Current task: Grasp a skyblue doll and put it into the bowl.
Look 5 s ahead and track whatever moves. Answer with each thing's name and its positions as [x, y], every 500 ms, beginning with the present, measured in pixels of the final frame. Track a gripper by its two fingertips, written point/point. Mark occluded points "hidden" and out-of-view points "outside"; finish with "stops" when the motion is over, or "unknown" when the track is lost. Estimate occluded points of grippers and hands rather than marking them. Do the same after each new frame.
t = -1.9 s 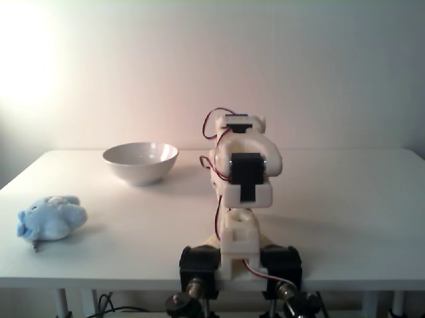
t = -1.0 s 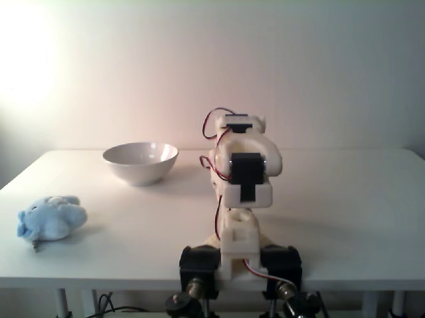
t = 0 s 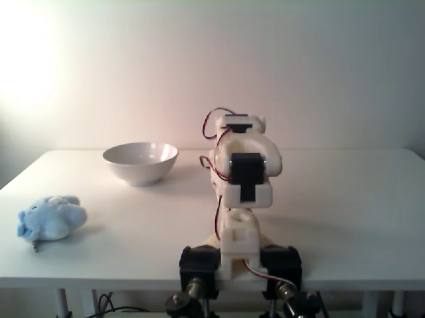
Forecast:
white robot gripper: [228, 187]/[234, 187] [228, 186]/[234, 186] [228, 185]/[234, 185] [226, 158]/[232, 158] [214, 120]/[224, 122] [164, 65]/[201, 72] [130, 12]/[179, 25] [74, 22]/[124, 34] [30, 63]/[77, 73] [14, 109]/[68, 120] [23, 160]/[88, 166]

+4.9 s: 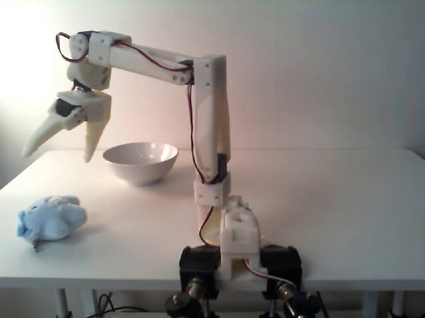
sky-blue plush doll: [52, 218] [52, 218] [52, 218] [55, 217] [67, 213] [78, 201] [99, 131] [119, 78] [137, 96] [152, 115] [149, 136]
white robot gripper: [25, 156]/[87, 162] [14, 173]/[90, 184] [12, 197]/[95, 207] [23, 220]/[89, 216] [53, 218]/[81, 211] [65, 207]/[90, 198] [86, 131]/[110, 132] [106, 74]/[128, 83] [127, 95]/[146, 101] [139, 110]/[159, 116] [119, 103]/[155, 116]

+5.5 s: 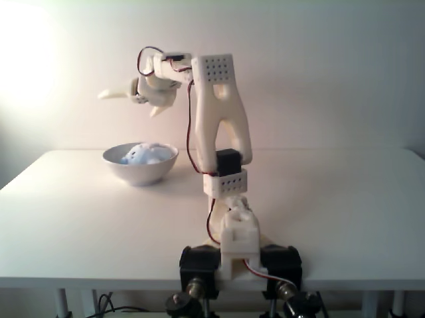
white robot gripper: [98, 97]/[151, 117] [151, 57]/[180, 70] outside [238, 83]/[243, 83] [233, 127]/[238, 127] [230, 172]/[235, 172] [230, 184]/[235, 184] stops

